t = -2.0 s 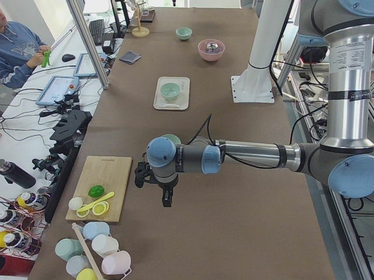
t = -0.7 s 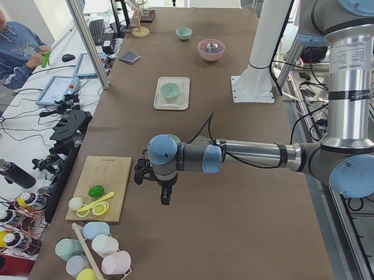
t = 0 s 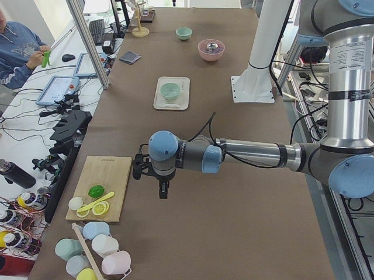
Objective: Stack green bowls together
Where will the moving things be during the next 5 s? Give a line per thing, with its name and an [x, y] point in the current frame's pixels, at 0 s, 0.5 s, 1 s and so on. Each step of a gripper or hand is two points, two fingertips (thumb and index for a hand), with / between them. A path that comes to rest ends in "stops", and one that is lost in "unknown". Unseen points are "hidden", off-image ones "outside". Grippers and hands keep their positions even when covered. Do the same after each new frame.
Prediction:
green bowl: [183, 33] [183, 33] [183, 33] [183, 33] [183, 33] [183, 33] [183, 33] [183, 33] [182, 34] [179, 34] [176, 35]
robot's left gripper: [164, 193]/[166, 172] [162, 189]/[165, 168] [165, 192]/[167, 171] [167, 193]/[169, 172] [166, 192]/[168, 171] [165, 189]/[167, 168] [164, 186]/[166, 166] [163, 182]/[164, 162] [163, 179]/[165, 160] [163, 178]/[164, 159] [164, 170]/[164, 152]
robot's right gripper: [176, 7]/[174, 3] [176, 7]/[174, 3] [176, 7]/[174, 2] [176, 7]/[175, 2] [176, 9]/[175, 5] [178, 13]/[176, 9] [180, 23]/[178, 19] [182, 28]/[180, 24] [184, 31]/[182, 27] [184, 31]/[183, 31] [181, 31]/[181, 31]

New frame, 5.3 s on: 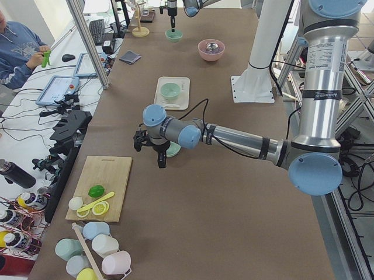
green bowl: [174, 36] [173, 44] [172, 52] [172, 60] [171, 67] [170, 74] [170, 78] hidden hidden hidden hidden
green bowl: [169, 148] [169, 148] [169, 148] [168, 148] [167, 134] [165, 119] [164, 107] [164, 102] [164, 97] [166, 91] [169, 84]
robot's left gripper: [164, 167]/[165, 150] [167, 163]/[168, 149] [165, 162]/[166, 150] [165, 160]/[166, 153] [165, 148]/[165, 147] [165, 129]/[166, 128] [167, 115]/[167, 114] [166, 109]/[166, 108] [167, 106]/[167, 106] [166, 100]/[166, 100] [168, 89]/[168, 88]
robot's right gripper: [175, 33]/[174, 33] [171, 42]/[171, 42] [172, 54]/[172, 54] [173, 58]/[173, 58] [176, 65]/[176, 65] [174, 73]/[174, 73] [173, 77]/[173, 77] [174, 80]/[174, 79] [174, 82]/[174, 81] [171, 81]/[173, 79] [165, 62]/[169, 58]

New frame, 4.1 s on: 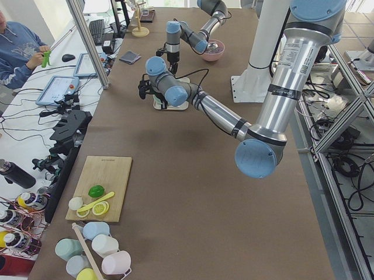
green bowl: [164, 96] [166, 90] [169, 83] [172, 77] [172, 77] [170, 82] [168, 89] hidden hidden hidden [168, 87]
hand on the left: [43, 52]/[46, 56] [43, 52]/[46, 56] [43, 52]/[46, 56] [43, 52]/[46, 55] [43, 52]/[46, 55] [43, 52]/[46, 55] [43, 52]/[46, 55] [43, 52]/[46, 55] [38, 53]/[41, 56] [32, 54]/[35, 58] [28, 56]/[32, 59]
hand on the right: [49, 47]/[50, 51] [49, 47]/[50, 51] [49, 47]/[50, 51] [49, 47]/[50, 51] [49, 47]/[50, 51] [49, 47]/[50, 51] [49, 47]/[50, 51] [49, 47]/[50, 51] [49, 44]/[51, 47] [49, 39]/[54, 41] [42, 34]/[47, 34]
robot's left gripper: [167, 106]/[167, 105] [165, 98]/[165, 97] [169, 88]/[169, 87] [174, 86]/[174, 85] [174, 86]/[174, 85] [171, 88]/[171, 83] [168, 89]/[167, 76] [160, 103]/[161, 89] [155, 140]/[161, 125] [158, 172]/[166, 155] [167, 202]/[174, 181]
robot's right gripper: [174, 82]/[174, 81] [170, 80]/[172, 77] [164, 58]/[168, 54] [163, 42]/[166, 38] [163, 38]/[166, 35] [164, 37]/[166, 34] [163, 36]/[165, 32] [164, 28]/[165, 24] [169, 14]/[168, 9] [177, 6]/[176, 1] [180, 5]/outside

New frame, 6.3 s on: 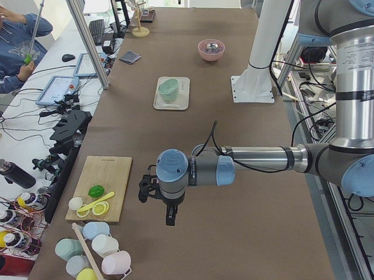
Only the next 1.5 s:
hand on the right: [2, 15]/[1, 9] [17, 27]/[19, 25] [33, 39]/[37, 41] [41, 46]/[46, 50]

